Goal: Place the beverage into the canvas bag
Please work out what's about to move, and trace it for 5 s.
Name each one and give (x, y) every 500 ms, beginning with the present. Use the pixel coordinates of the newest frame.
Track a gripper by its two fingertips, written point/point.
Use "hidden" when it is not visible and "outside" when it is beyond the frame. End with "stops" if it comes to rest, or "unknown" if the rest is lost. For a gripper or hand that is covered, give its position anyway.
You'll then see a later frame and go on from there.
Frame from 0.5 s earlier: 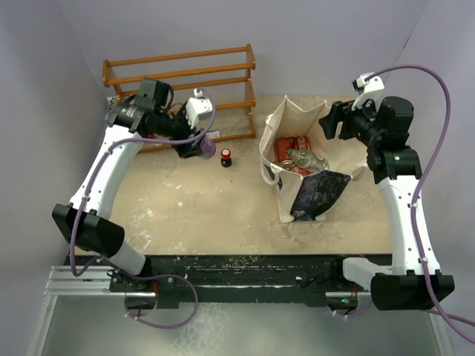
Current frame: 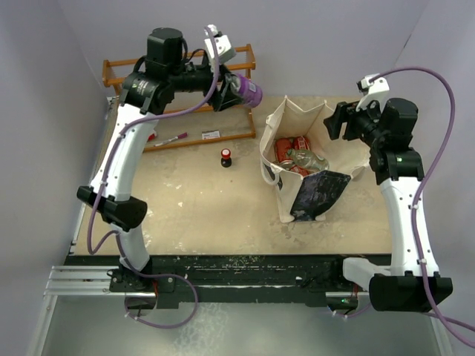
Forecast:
purple beverage can: (246, 90) (267, 110) (289, 131) hidden hidden hidden hidden hidden hidden hidden (295, 162)
clear glass bottle: (308, 159) (308, 159) (308, 159) (308, 159) (310, 163) (314, 165) stops
left gripper: (237, 101)/(243, 77) (260, 119)/(270, 103) (283, 138)/(296, 128) (288, 149)/(301, 142) (288, 156)/(301, 150) (288, 163)/(301, 156) (288, 164)/(301, 158) (288, 165)/(301, 159) (283, 158)/(297, 151) (275, 149)/(291, 140) (253, 135)/(269, 121)
right gripper: (332, 139)/(326, 121) (341, 145)/(336, 127) (350, 152)/(345, 133) (353, 155)/(349, 136) (354, 156)/(349, 138) (353, 158)/(349, 140) (354, 158)/(349, 140) (354, 159)/(350, 140) (355, 154)/(350, 136) (356, 148)/(352, 130) (359, 136)/(355, 118)

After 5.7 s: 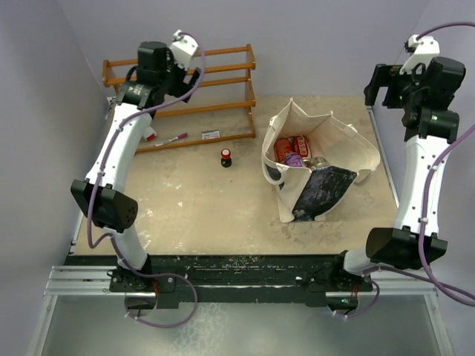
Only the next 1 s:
left gripper: (186, 101)/(199, 72) (149, 93)/(156, 56) (137, 102)/(141, 66)
right gripper: (368, 105)/(365, 89) (372, 110)/(372, 87) (373, 114)/(374, 90)

